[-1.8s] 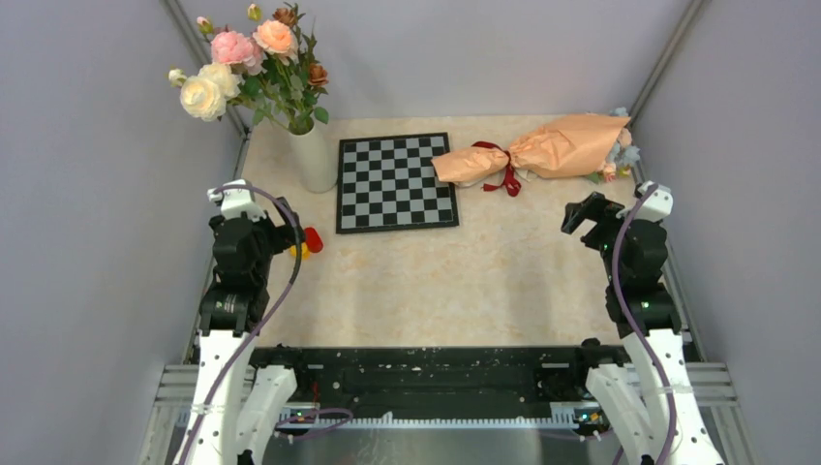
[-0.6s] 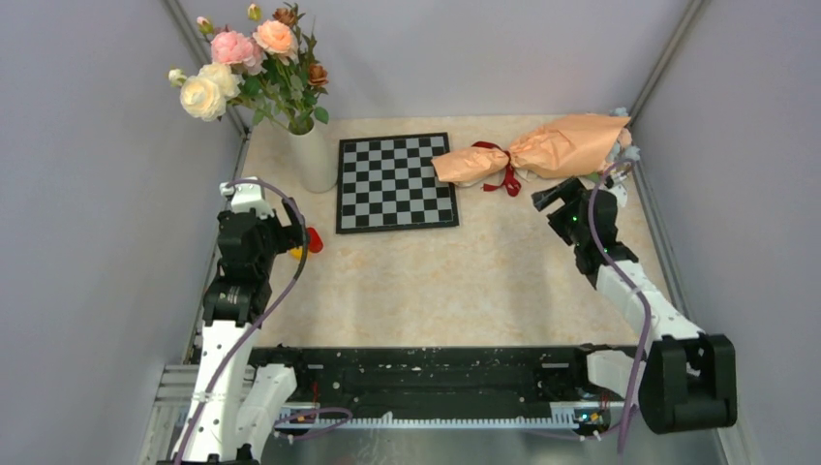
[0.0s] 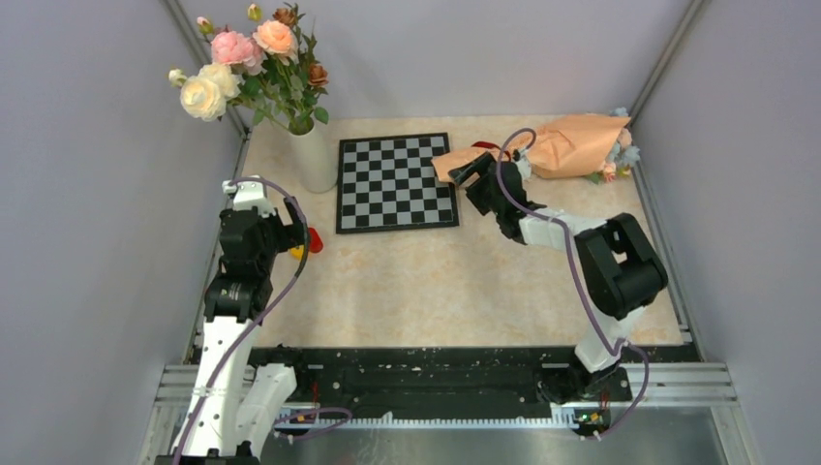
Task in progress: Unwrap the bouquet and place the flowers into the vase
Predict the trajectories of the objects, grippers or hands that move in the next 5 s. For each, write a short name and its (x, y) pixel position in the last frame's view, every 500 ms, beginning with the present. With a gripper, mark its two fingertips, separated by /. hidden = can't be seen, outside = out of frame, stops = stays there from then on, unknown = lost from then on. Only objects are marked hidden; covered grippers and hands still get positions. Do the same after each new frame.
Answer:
bouquet wrapped in peach paper: (549, 150) (549, 150) (549, 151) (552, 154) (556, 160) (568, 182) (571, 188) stops
dark red ribbon: (502, 170) (502, 170) (502, 170) (505, 176) (511, 184) (528, 210) (533, 217) stops
robot's right gripper: (450, 173)/(466, 192) (441, 170)/(454, 188) (444, 171)/(453, 184) (450, 175)/(450, 176) (468, 197)/(468, 197) (515, 243)/(517, 245) (530, 240)/(565, 259) (532, 223)/(566, 238) (533, 201)/(560, 214) (533, 206)/(555, 220) (532, 211)/(552, 225)

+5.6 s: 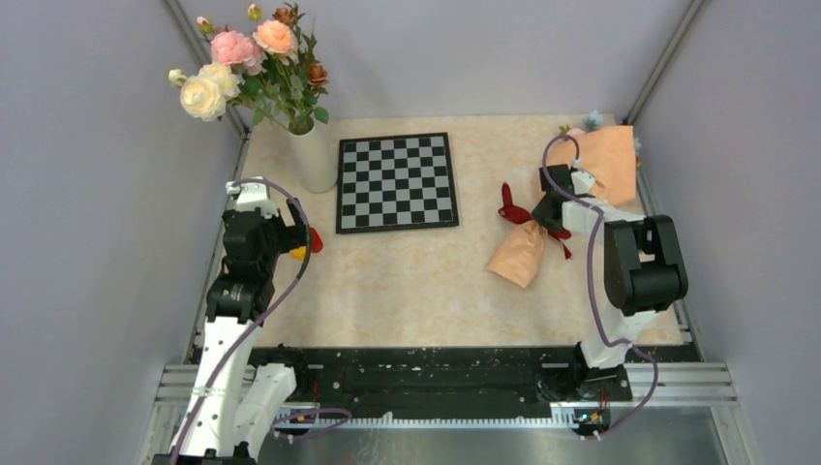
bouquet wrapped in peach paper: (573, 191) (572, 160) (479, 126) (406, 121) (359, 126) (344, 130) (354, 133) (369, 134) (420, 160) (453, 179) (458, 205)
dark red ribbon: (534, 218) (532, 209) (459, 204) (418, 221) (408, 240) (400, 248) (393, 248) (382, 251) (402, 262) (429, 260) (440, 256)
robot's left gripper: (263, 226)/(304, 218) (273, 223)/(313, 218) (333, 192)/(359, 197) (401, 188)/(410, 214) (386, 172)/(396, 198) (395, 171)/(400, 193) (397, 184)/(399, 188) (387, 193)/(392, 196) (413, 218)/(418, 221) (439, 198)/(443, 199) (450, 217)/(453, 219)
robot's right gripper: (540, 219)/(543, 221) (540, 194)/(544, 196) (465, 179)/(468, 179) (399, 186)/(399, 183) (393, 212)/(392, 209) (393, 221)/(392, 218) (392, 219)/(395, 199) (448, 174)/(478, 166) (544, 169)/(579, 182) (553, 172)/(589, 186) (551, 173)/(588, 185)

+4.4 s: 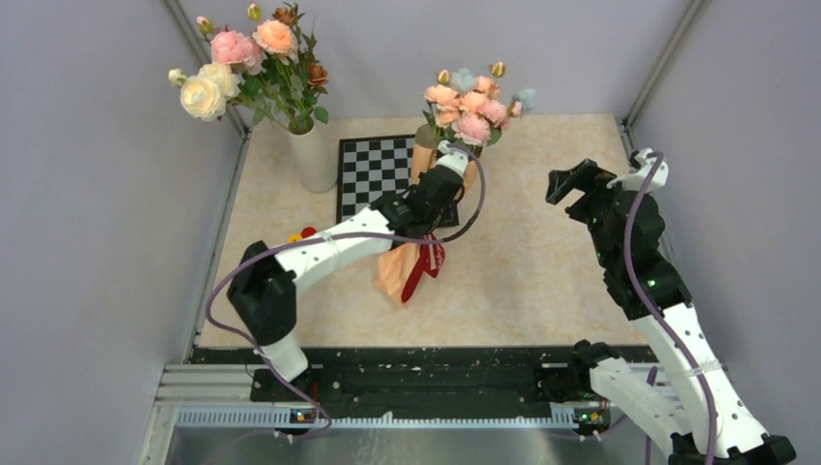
bouquet wrapped in peach paper: (452, 171) (457, 201) (460, 214) (463, 224) (464, 227) (464, 227) (467, 228) (472, 232) stops
dark red ribbon: (425, 262) (440, 254) (441, 262) (441, 269) (441, 271) (441, 271) (445, 274) (458, 281) stops
robot's left gripper: (432, 201)/(436, 203) (447, 212)/(451, 213) (447, 221)/(461, 227) (439, 207)/(474, 222) (421, 229)/(455, 237) (394, 255)/(426, 254) (393, 273)/(423, 272) (411, 283)/(440, 287) (405, 272)/(435, 276) (409, 269)/(439, 271) (408, 264)/(439, 266)
robot's right gripper: (554, 172)/(590, 186) (553, 171)/(589, 184) (550, 175)/(587, 186) (543, 183)/(580, 193) (510, 202)/(542, 204) (471, 283)/(492, 280) (460, 280)/(475, 278) (467, 272)/(480, 271) (469, 278)/(479, 276) (467, 280)/(472, 279) (470, 253)/(471, 253)

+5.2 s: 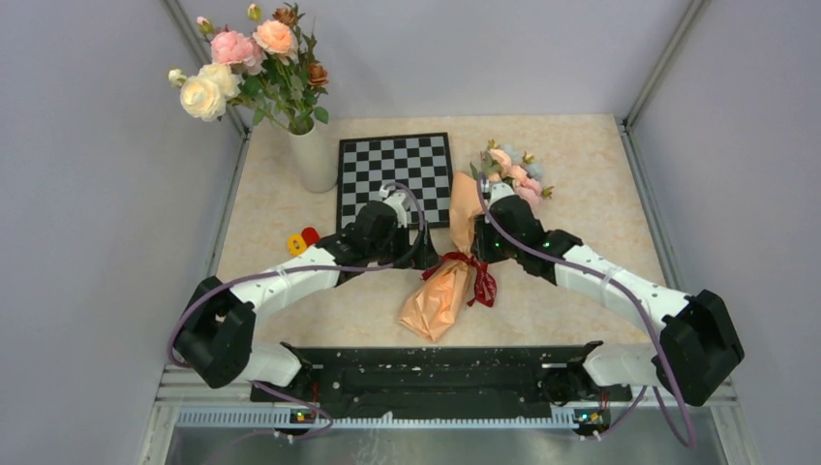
robot's left gripper: (409, 258)/(439, 260) (413, 260)/(438, 261) (423, 267)/(439, 266) (447, 235)/(448, 235) (437, 236)/(446, 236) (427, 256)/(441, 255) (433, 257)/(441, 256) (440, 253)/(440, 253) (441, 241)/(442, 241) (421, 262)/(436, 260) (426, 267)/(439, 265)
robot's right gripper: (471, 249)/(478, 248) (475, 284)/(490, 283) (475, 304)/(488, 306) (478, 300)/(487, 301) (478, 291)/(487, 293) (480, 291)/(483, 292) (484, 285)/(485, 285) (487, 270)/(488, 270) (501, 267)/(501, 267) stops

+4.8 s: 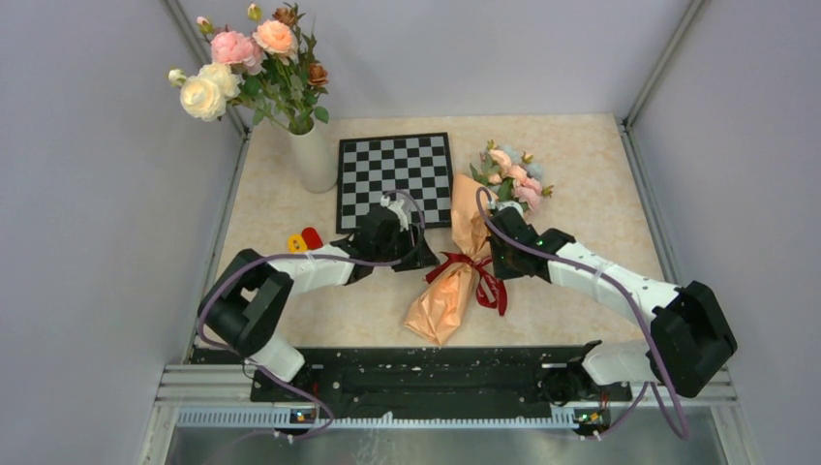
robot's left gripper: (425, 264)/(439, 262) (441, 261)/(441, 261) (452, 234)/(452, 234) (456, 230)/(456, 230) (443, 233)/(462, 232) (423, 252)/(447, 258) (432, 249)/(453, 259) (444, 253)/(459, 261) (447, 251)/(458, 256) stops
robot's right gripper: (499, 271)/(499, 271) (496, 272)/(496, 272) (502, 283)/(502, 283) stops

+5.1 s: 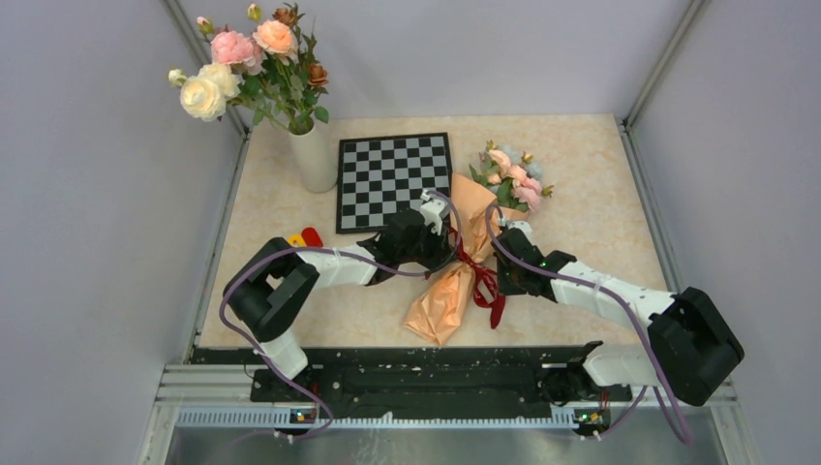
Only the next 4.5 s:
robot's left gripper: (452, 255)/(456, 257) (453, 259)/(453, 259) (459, 244)/(459, 244) (451, 239)/(451, 239) (449, 247)/(449, 247) (443, 250)/(443, 250) (435, 252)/(435, 252) (427, 246)/(427, 246) (411, 244)/(411, 244) (399, 244)/(399, 244)
robot's right gripper: (502, 286)/(502, 286) (507, 280)/(507, 280) (498, 259)/(498, 259) (497, 254)/(497, 254) (497, 254)/(498, 253) (502, 261)/(503, 261) (508, 263)/(509, 263) (513, 262)/(513, 262) (521, 263)/(521, 263) (533, 261)/(533, 261)

